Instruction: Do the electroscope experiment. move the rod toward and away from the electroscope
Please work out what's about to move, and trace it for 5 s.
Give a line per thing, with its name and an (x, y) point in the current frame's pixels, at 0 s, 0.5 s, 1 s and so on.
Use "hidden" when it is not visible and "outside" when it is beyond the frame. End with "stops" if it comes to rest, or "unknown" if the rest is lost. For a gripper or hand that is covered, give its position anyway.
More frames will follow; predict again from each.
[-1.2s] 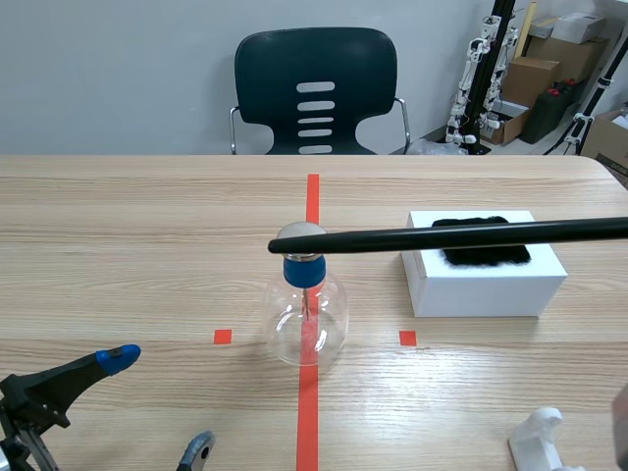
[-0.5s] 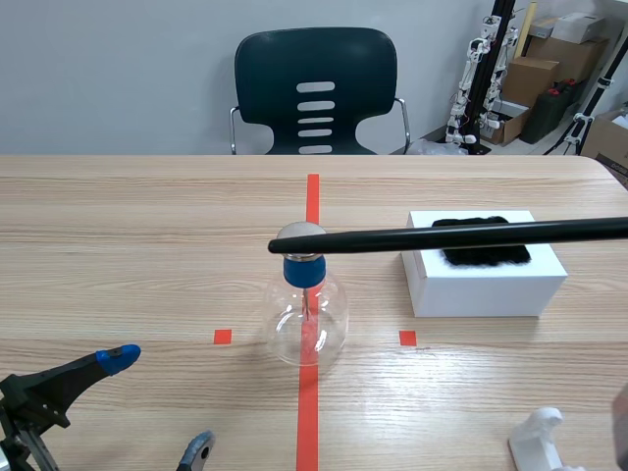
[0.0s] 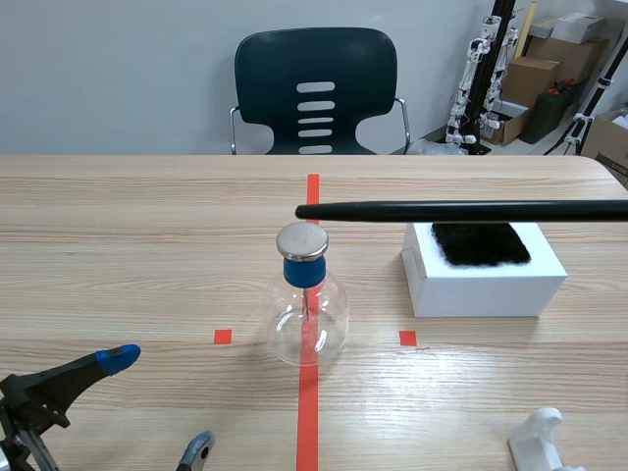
black rod: (471, 211) (493, 96) (465, 110) (442, 151) (438, 145) (478, 135) (519, 130) (524, 141) stops

